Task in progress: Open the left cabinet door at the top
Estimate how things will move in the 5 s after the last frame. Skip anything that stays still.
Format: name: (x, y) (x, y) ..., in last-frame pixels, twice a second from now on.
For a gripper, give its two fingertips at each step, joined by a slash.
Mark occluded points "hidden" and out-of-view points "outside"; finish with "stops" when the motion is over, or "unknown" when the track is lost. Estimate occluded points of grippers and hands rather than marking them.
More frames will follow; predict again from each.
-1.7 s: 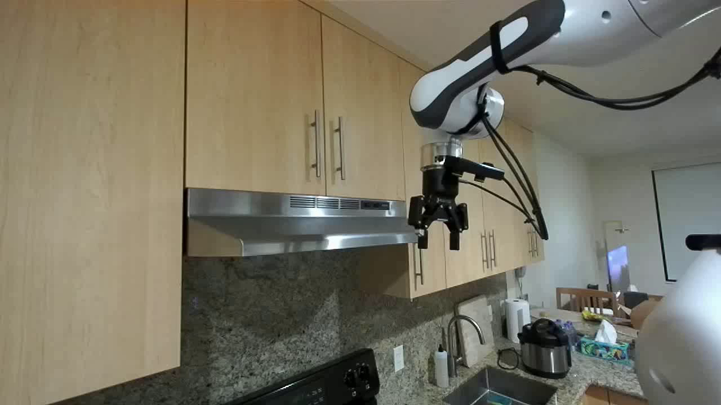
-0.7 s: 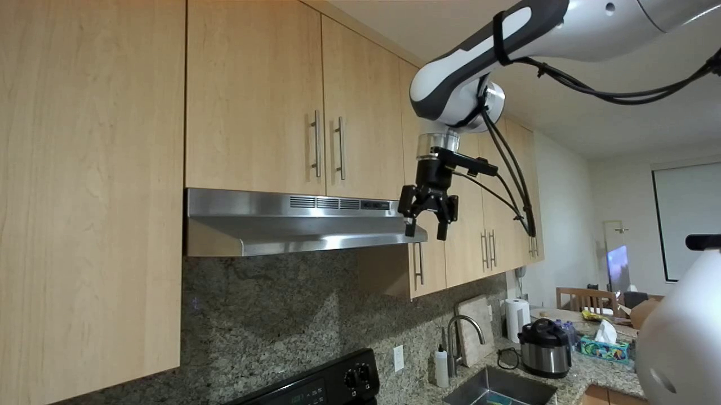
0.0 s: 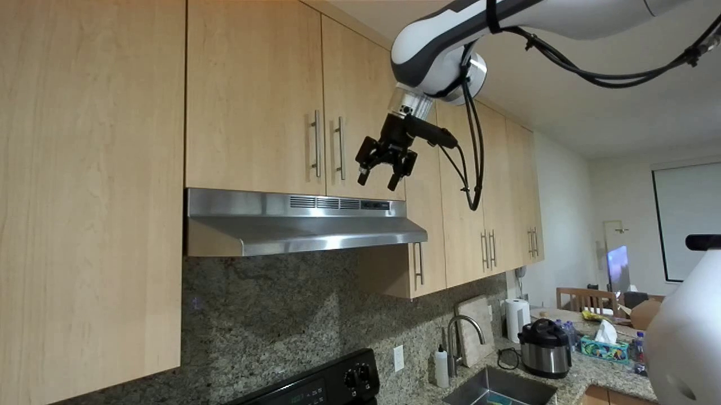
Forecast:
gripper: (390, 190)/(362, 185) (383, 187)/(355, 180) (352, 186)/(328, 176) (343, 152)/(321, 140) (334, 152)/(315, 141) (327, 163)/(308, 152) (322, 155)/(306, 143) (312, 153)/(297, 143) (309, 156)/(296, 147) (312, 154)/(301, 144) (314, 152)/(304, 143)

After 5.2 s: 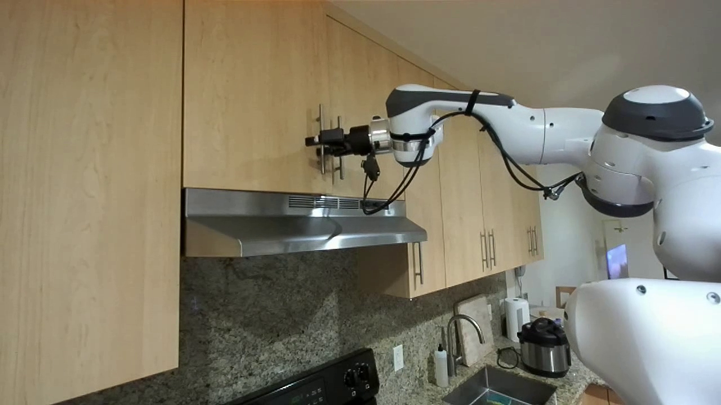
gripper: (315, 152)/(305, 142) (319, 149)/(309, 140) (321, 148)/(311, 139) (320, 146)/(310, 138) (322, 146)/(310, 139) (324, 144)/(311, 137) (328, 138)/(318, 131) stops

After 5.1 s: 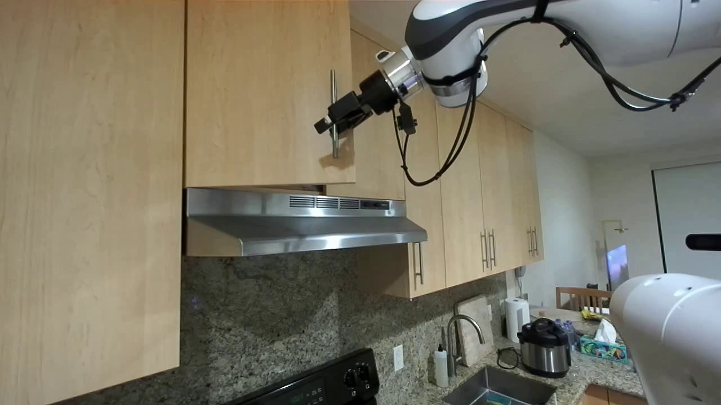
light wooden cabinet door with steel handle: (269, 92) (269, 92) (269, 92) (269, 92) (268, 92) (268, 91) (264, 90) (253, 87) stops
gripper: (330, 135)/(317, 131) (330, 134)/(316, 130) (329, 133)/(315, 130) (329, 131)/(314, 130) (328, 130)/(313, 131) (328, 129)/(314, 130) (321, 110)/(313, 110) (276, 78)/(277, 75) (274, 44)/(273, 44) outside outside

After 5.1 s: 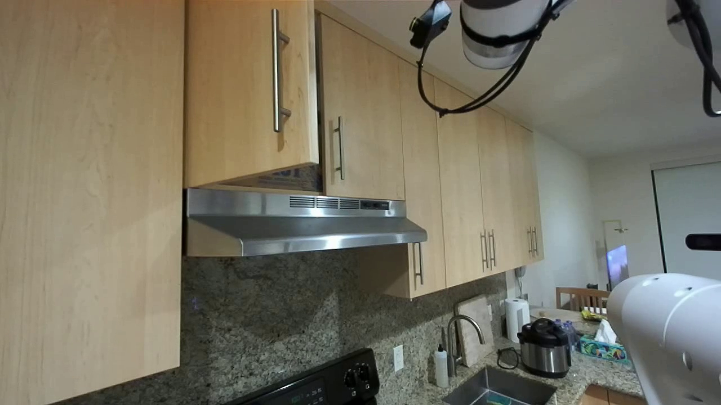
light wooden cabinet door with steel handle: (250, 87) (250, 87) (250, 87) (242, 86) (235, 85) (227, 84) stops
gripper: outside outside (347, 45)/(323, 46) (332, 65)/(309, 68) (315, 66)/(292, 67) (289, 57)/(266, 56) (299, 70)/(278, 67) (338, 136)/(319, 135) (364, 218)/(345, 226) (397, 264)/(379, 277) (435, 289)/(416, 302)

